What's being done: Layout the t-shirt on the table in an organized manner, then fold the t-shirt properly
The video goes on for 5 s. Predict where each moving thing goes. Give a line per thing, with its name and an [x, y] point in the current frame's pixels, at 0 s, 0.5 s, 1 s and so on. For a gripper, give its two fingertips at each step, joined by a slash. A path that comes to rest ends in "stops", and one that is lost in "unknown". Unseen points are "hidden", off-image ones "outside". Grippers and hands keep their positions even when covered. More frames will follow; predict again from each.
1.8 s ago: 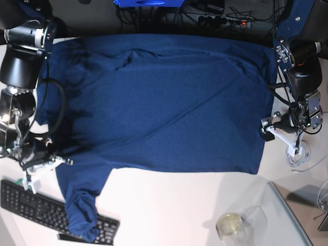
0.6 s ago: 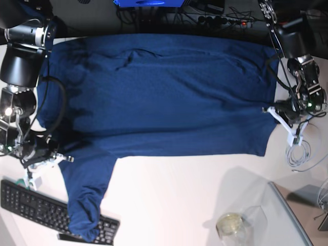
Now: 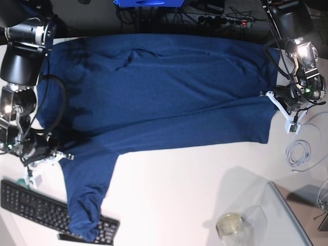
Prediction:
dark blue t-shirt: [150, 100] [150, 100] [150, 100] [150, 100] [150, 100] [150, 104] [151, 112] [148, 106] [146, 103] [145, 99] [145, 96]
robot's left gripper: [277, 106]/[277, 106] [291, 128]/[273, 127] [273, 139]/[256, 140] [276, 135]/[259, 137] [267, 137]/[253, 139] [257, 156]/[257, 156] [261, 176]/[260, 177] [262, 155]/[262, 156] [264, 136]/[263, 136] [267, 130]/[267, 130] [273, 131]/[272, 131]
robot's right gripper: [59, 159]/[58, 159] [59, 159]/[58, 159] [59, 159]/[58, 159] [59, 159]/[58, 159] [59, 159]/[58, 159] [55, 161]/[54, 161] [45, 176]/[45, 176] [60, 162]/[60, 162] [53, 151]/[53, 151] [53, 137]/[52, 137] [49, 119]/[49, 119]

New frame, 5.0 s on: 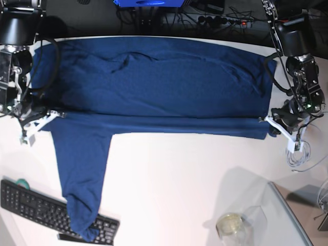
dark blue t-shirt: [145, 96] [145, 95] [145, 94] [145, 93] [145, 92] [145, 92] [145, 92] [145, 92] [145, 92] [145, 90] [147, 87]
robot's left gripper: [273, 131]/[272, 131] [273, 127]/[272, 128] [274, 121]/[273, 121] [274, 119]/[274, 119] [271, 109]/[270, 109] [271, 105]/[270, 105] [309, 109]/[287, 112] outside/[324, 81] outside/[321, 74] outside/[310, 75] outside/[310, 76]
robot's right gripper: [49, 119]/[49, 119] [55, 110]/[55, 110] [55, 105]/[54, 104] [49, 101]/[48, 101] [51, 96]/[50, 96] [51, 96]/[46, 93] [51, 130]/[36, 122] [58, 149]/[44, 144] [55, 148]/[54, 148] [76, 149]/[75, 149] [102, 116]/[102, 115]

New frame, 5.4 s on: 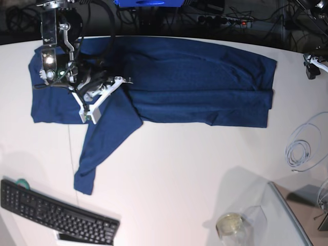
robot's right gripper: [113, 91]/[113, 91] [117, 126]/[101, 124] [85, 151]/[72, 144] [83, 149]/[77, 146] [85, 150]/[85, 150] [115, 139]/[115, 139] [160, 107]/[160, 107] [189, 96]/[174, 97] [142, 134]/[130, 131] [139, 133]/[127, 130] [142, 133]/[133, 130]

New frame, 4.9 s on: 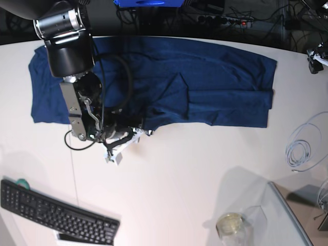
robot's left gripper: outside/[313, 71] outside/[313, 71] outside/[314, 70] outside/[311, 67] outside/[312, 67] outside/[313, 68] outside/[312, 68] [317, 79]/[296, 80] [293, 91]/[274, 95] [272, 93]/[254, 96] [263, 97]/[246, 99]
robot's right gripper: [140, 133]/[129, 130] [141, 127]/[140, 127] [203, 110]/[202, 110] [231, 120]/[231, 121] [251, 113]/[250, 113] [245, 107]/[244, 107] [257, 98]/[238, 109] [221, 112]/[203, 118] [176, 106]/[162, 107] stops

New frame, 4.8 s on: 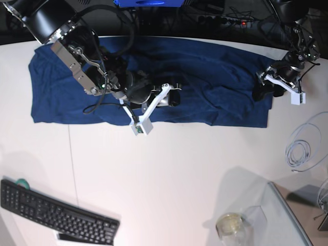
dark blue t-shirt: [151, 83] [151, 83] [166, 84] [173, 86] [164, 86] [162, 86] [161, 86] [160, 86] [160, 86] [158, 86] [157, 86]
robot's left gripper: [273, 93]/[255, 97] [258, 98]/[256, 99] [294, 102]/[292, 103] [242, 93]/[239, 92] [218, 94]/[216, 93] [207, 104]/[205, 103] [198, 105]/[195, 104] [195, 106]/[192, 105] [193, 103]/[191, 102] [175, 102]/[160, 93] [218, 110]/[198, 100]
robot's right gripper: [176, 107]/[163, 107] [151, 111]/[139, 109] [105, 112]/[95, 107] [94, 118]/[84, 112] [94, 118]/[84, 112] [95, 118]/[85, 112] [95, 118]/[85, 112] [95, 118]/[85, 112] [95, 119]/[85, 113] [95, 119]/[85, 113] [99, 117]/[89, 111]

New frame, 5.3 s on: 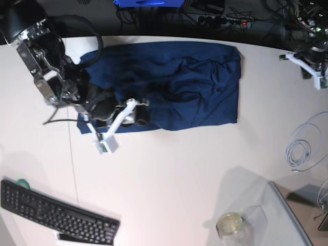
robot's left gripper: [304, 78]/[303, 78] [323, 45]/[323, 45] [323, 45]/[323, 45] [319, 42]/[319, 42] [317, 41]/[317, 41] [317, 41]/[317, 41] [317, 41]/[317, 41] [317, 41]/[317, 41] [316, 43]/[316, 43] stops
robot's right gripper: [144, 125]/[131, 126] [197, 103]/[183, 111] [186, 104]/[174, 112] [168, 120]/[167, 121] [172, 115]/[159, 120] [203, 96]/[189, 106] [197, 99]/[192, 104] [200, 88]/[199, 88] [181, 79]/[180, 79] [168, 71]/[167, 71] [158, 59]/[158, 60]

